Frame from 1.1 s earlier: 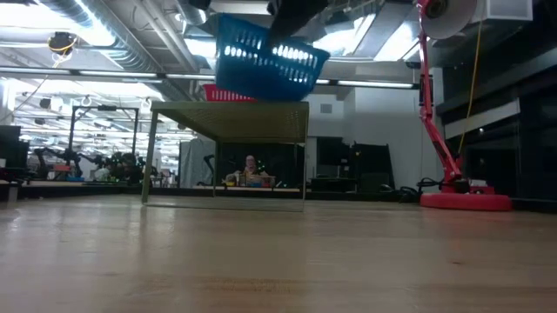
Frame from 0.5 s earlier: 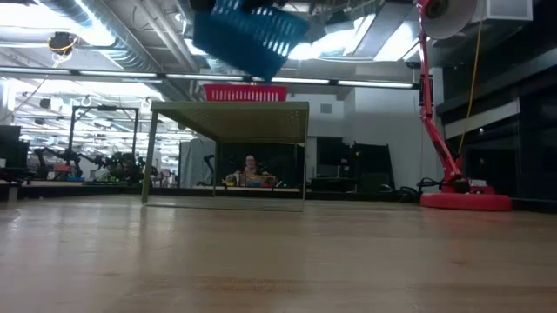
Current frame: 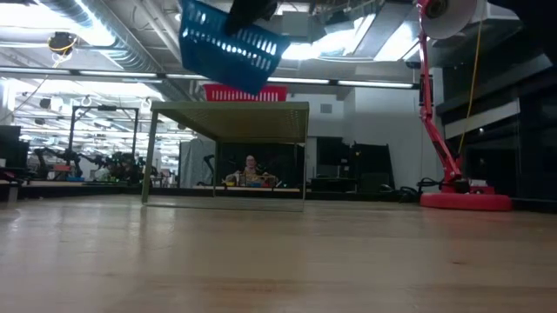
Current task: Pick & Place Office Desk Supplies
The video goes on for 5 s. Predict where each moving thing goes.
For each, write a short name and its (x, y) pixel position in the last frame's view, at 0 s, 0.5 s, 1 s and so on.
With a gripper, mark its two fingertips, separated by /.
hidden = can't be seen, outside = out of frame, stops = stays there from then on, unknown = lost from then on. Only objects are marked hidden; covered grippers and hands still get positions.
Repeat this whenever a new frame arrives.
blue plastic basket: (231, 48) (231, 56) (241, 76) (238, 74) (244, 77) stops
right gripper: (227, 33)/(233, 32) (225, 40)/(231, 39) (234, 70)/(240, 68) (230, 66)/(236, 65) (236, 69)/(243, 67) (228, 66)/(237, 66) (219, 53)/(229, 54) (215, 35)/(222, 37) (212, 24)/(218, 26) outside outside

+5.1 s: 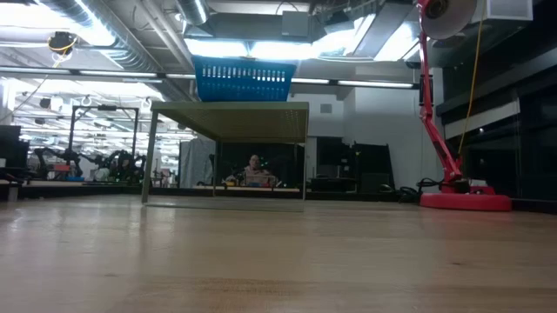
left gripper: outside (117, 81)/(113, 76) (98, 43)/(91, 40) (94, 47)/(87, 44) (90, 52)/(83, 49) (89, 73)/(84, 69) (92, 86)/(86, 83) (92, 92)/(87, 88) (91, 100)/(87, 96) stops
right gripper: outside outside outside outside (505, 24)/(502, 17) (508, 43)/(504, 36) (515, 75)/(510, 67) (519, 87)/(514, 77) (520, 90)/(514, 80) (521, 97)/(515, 87) (522, 103)/(517, 93)

